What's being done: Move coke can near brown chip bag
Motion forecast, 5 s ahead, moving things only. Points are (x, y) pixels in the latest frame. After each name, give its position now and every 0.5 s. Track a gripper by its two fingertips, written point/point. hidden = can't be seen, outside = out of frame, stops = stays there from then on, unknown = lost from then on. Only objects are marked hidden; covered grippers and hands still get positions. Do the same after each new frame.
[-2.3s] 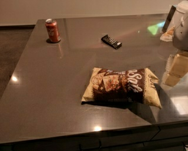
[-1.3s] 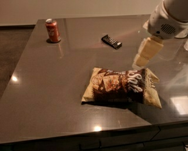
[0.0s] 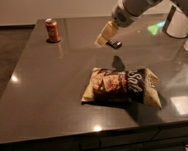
robot gripper: (97, 45)/(98, 42) (85, 42)/(87, 39) (73, 41)/(76, 37) (68, 39)/(72, 35) (63, 38)/(68, 34) (58, 37)/(63, 32) (54, 37)/(60, 31) (52, 36)/(62, 28) (49, 36)/(62, 27) (46, 35)/(60, 25) (44, 35)/(59, 25)

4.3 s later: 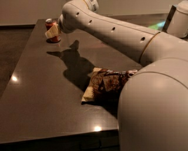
red coke can: (53, 31) (53, 31) (53, 31) (53, 31) (53, 31) (52, 31) (52, 30) (53, 29) (53, 27) (58, 26) (63, 26)
robot gripper: (47, 35)/(61, 25) (45, 35)/(59, 25) (42, 35)/(57, 24) (40, 34)/(56, 23) (38, 34)/(54, 23) (42, 31)/(53, 24) (44, 29)/(53, 24) (44, 27)/(54, 23) (45, 25)/(55, 21) (49, 24)/(60, 19) (54, 24)/(64, 19)

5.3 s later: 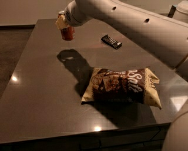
red coke can: (66, 26) (73, 30) (76, 34) (78, 38) (78, 44) (79, 48) (80, 53) (80, 56) (81, 59) (82, 60) (83, 61)
robot gripper: (57, 24)/(67, 19) (64, 29)/(74, 23) (68, 33)/(77, 27) (69, 38)/(78, 31) (69, 44)/(78, 36) (70, 49)/(79, 41) (71, 55)/(80, 46) (72, 58)/(81, 49) (73, 61)/(81, 52) (73, 63)/(82, 54) (74, 64)/(83, 55)

